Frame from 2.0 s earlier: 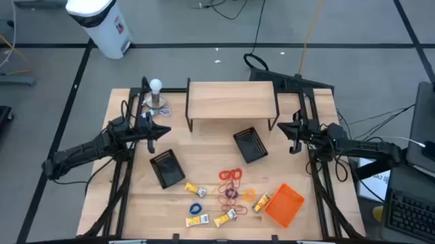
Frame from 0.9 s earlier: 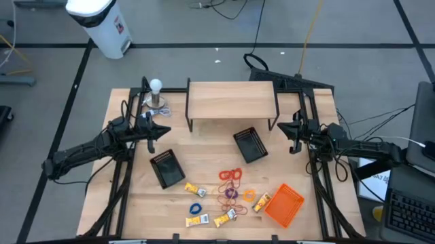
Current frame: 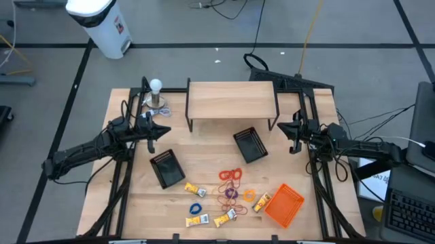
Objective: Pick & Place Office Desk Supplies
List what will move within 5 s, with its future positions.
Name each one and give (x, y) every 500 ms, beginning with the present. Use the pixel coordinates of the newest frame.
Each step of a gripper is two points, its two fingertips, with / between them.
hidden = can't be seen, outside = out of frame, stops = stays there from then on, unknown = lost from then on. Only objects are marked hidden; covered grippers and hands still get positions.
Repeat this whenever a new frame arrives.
robot's left gripper: (171, 129)/(171, 129) (171, 128)/(171, 129) (171, 127)/(171, 128) (168, 119)/(168, 119) (181, 122)/(181, 123) (203, 156)/(203, 157) (219, 180)/(219, 182) (219, 185)/(218, 194) (216, 185)/(217, 191) (216, 185)/(216, 192) (216, 186)/(216, 186)

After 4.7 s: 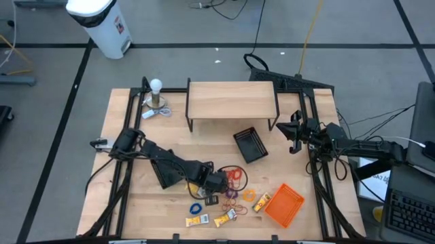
yellow rubber band: hidden hidden (198, 172) (185, 165) (172, 157) (168, 156) (167, 160) (167, 161) stops
robot's left gripper: (216, 185)/(216, 187) (220, 181)/(220, 182) (203, 161)/(203, 161) (175, 148)/(175, 148) (169, 153)/(169, 153) (167, 162)/(167, 162) (167, 162)/(167, 162) (166, 164)/(166, 165) (165, 163)/(167, 167) (171, 160)/(172, 165) (184, 148)/(184, 148)

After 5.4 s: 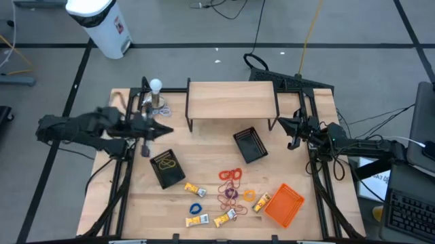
robot's left gripper: (173, 129)/(173, 129) (168, 134)/(168, 134) (172, 139)/(172, 139) (174, 142)/(174, 142) (173, 136)/(173, 137) (170, 128)/(170, 129) stops
robot's right gripper: (277, 120)/(277, 120) (278, 119)/(278, 119) (278, 119)/(278, 119) (277, 120)/(277, 120) (277, 120)/(277, 120) (271, 124)/(271, 124) (247, 140)/(247, 140) (233, 160)/(233, 151) (230, 171)/(230, 161) (233, 172)/(232, 164) (233, 175)/(231, 168)

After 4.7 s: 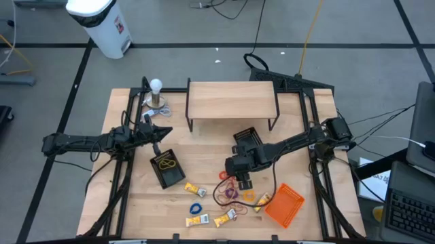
red hair tie: (237, 174) (237, 174) (237, 174) (237, 174) (237, 171) (244, 159) (261, 143) (271, 137) (269, 137) (261, 132) (251, 134)
robot's right gripper: (232, 175)/(231, 167) (234, 173)/(234, 167) (238, 173)/(238, 166) (237, 171)/(237, 169) (237, 168)/(237, 167) (241, 152)/(241, 151) (263, 138)/(263, 137) (270, 136)/(270, 136) (269, 136)/(269, 135) (265, 125)/(265, 124) (252, 128)/(252, 128)

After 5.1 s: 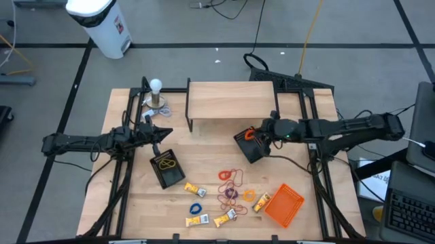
red hair tie: (249, 135) hidden hidden hidden hidden hidden hidden (254, 146) stops
robot's right gripper: (251, 130)/(252, 129) (250, 138)/(250, 138) (249, 143)/(249, 143) (249, 144)/(249, 143) (248, 146)/(250, 141) (247, 139)/(249, 134) (249, 136)/(249, 136) (267, 133)/(267, 133) stops

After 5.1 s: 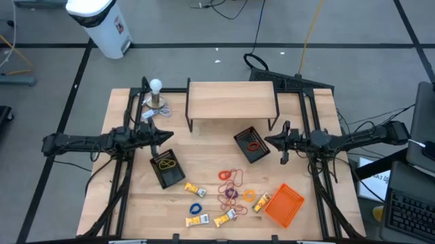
robot's left gripper: (174, 133)/(174, 134) (172, 137)/(172, 137) (173, 127)/(173, 127) (172, 125)/(172, 125) (172, 123)/(172, 124) (172, 125)/(173, 126) stops
robot's right gripper: (265, 136)/(265, 136) (258, 139)/(258, 139) (247, 154)/(247, 154) (235, 179)/(235, 173) (227, 204)/(226, 192) (254, 217)/(252, 205) (254, 215)/(251, 202) (254, 214)/(252, 201) (258, 214)/(256, 201) (249, 196)/(249, 185) (247, 200)/(250, 189)

